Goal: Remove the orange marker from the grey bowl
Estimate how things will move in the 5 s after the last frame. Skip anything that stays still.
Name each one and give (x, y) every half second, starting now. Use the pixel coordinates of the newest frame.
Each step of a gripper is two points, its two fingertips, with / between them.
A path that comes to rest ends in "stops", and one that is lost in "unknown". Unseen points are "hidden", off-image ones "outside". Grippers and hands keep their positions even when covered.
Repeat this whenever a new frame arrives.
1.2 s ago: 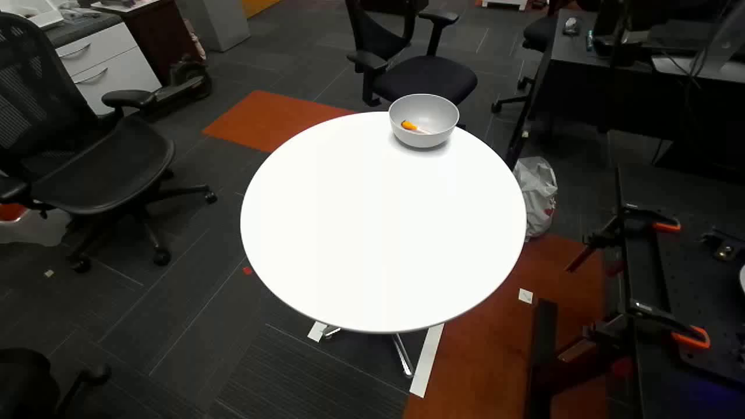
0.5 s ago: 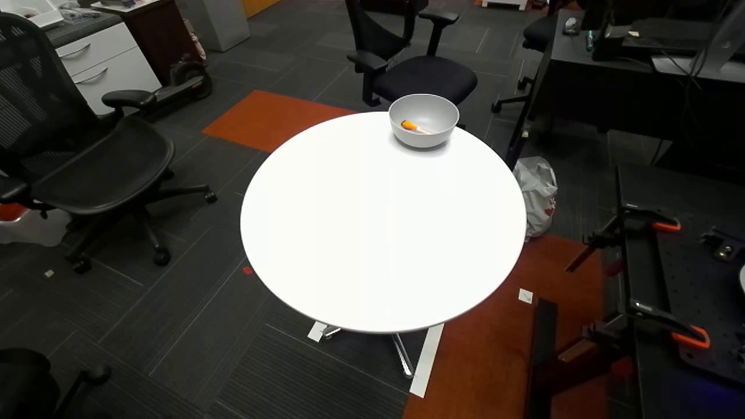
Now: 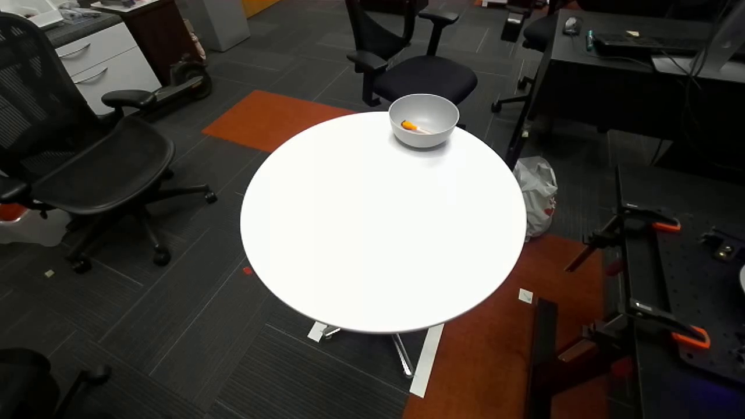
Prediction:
orange marker: (421, 130) (421, 130) (421, 130) (421, 130) (421, 130) (421, 130) (421, 130) (421, 130) (421, 130) (422, 123) (424, 106)
gripper: (519, 16)/(507, 38) (466, 48)/(444, 69) (451, 70)/(428, 89) (446, 72)/(423, 91) (445, 79)/(423, 98) (440, 91)/(418, 109) (437, 104)/(415, 122) (437, 117)/(416, 135) (434, 124)/(417, 138) (425, 133)/(421, 136) (422, 122)/(419, 124)

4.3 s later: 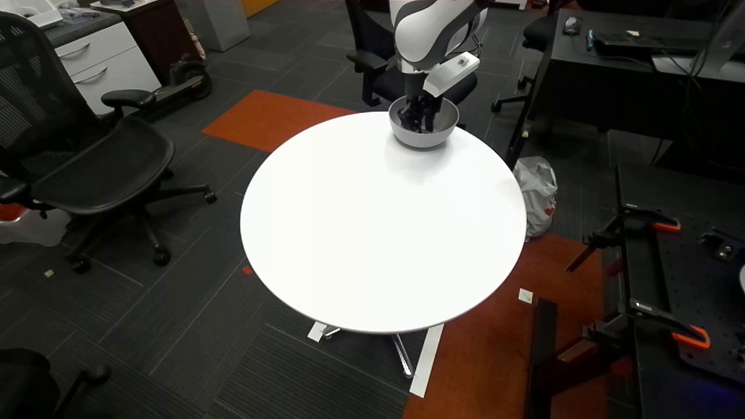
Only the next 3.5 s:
orange marker: (421, 130) (423, 114) (425, 98) (426, 84) (404, 109) (384, 136) (389, 176) (391, 204)
gripper: (430, 130)/(419, 138) (424, 132)/(421, 134) (424, 108)/(421, 110) (428, 82)/(425, 84) (405, 90)/(402, 94) (385, 137)/(383, 141) (391, 177)/(388, 180) (395, 190)/(387, 197)

